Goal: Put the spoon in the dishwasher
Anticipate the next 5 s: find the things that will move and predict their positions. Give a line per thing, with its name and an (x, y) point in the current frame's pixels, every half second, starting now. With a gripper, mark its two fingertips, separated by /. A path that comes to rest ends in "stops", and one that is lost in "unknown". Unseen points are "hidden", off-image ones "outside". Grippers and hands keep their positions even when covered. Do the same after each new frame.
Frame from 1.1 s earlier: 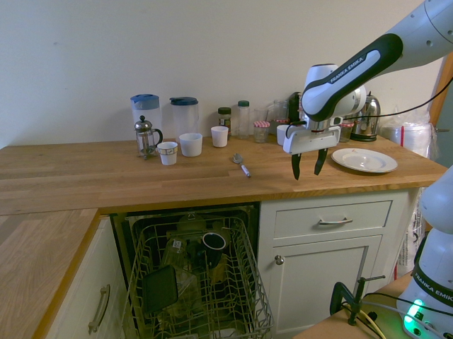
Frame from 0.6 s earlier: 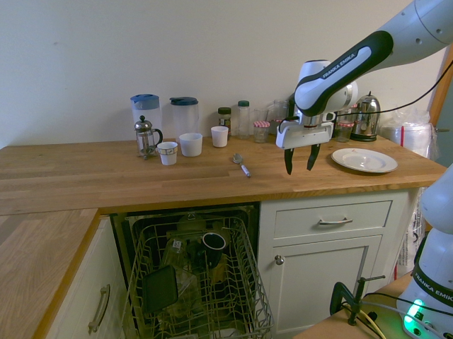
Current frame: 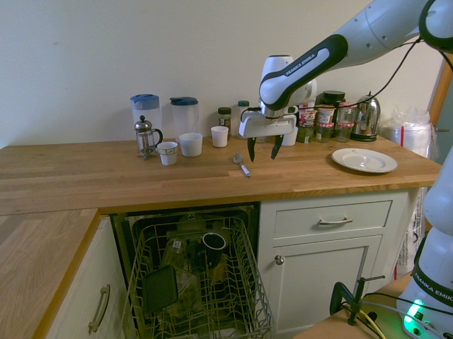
metal spoon with white handle: (241, 165) (241, 165) (241, 165) (241, 165) (241, 165) (240, 165) (239, 165) (241, 165) (239, 187) (237, 208) (234, 245)
robot gripper with black fingers: (253, 162)/(273, 159) (237, 165)/(257, 163) (231, 168)/(250, 166) (232, 168)/(249, 166) (236, 167)/(245, 167) (238, 167)/(242, 166) (238, 166)/(241, 166) (239, 167)/(243, 167) (237, 188)/(241, 188) (235, 209)/(239, 209) (231, 245)/(237, 244)

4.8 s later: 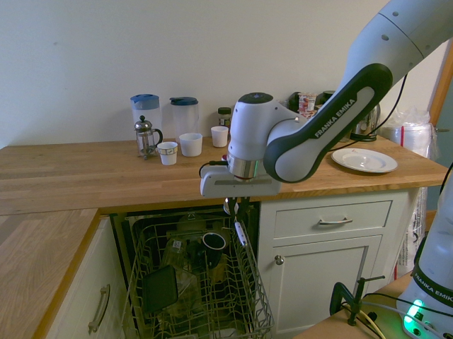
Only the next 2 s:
metal spoon with white handle: (236, 221) (233, 264) (231, 275) (227, 288) (222, 295)
robot gripper with black fingers: (234, 222)/(239, 221) (230, 262)/(235, 261) (228, 272)/(233, 272) (224, 286)/(230, 285) (218, 292)/(224, 292)

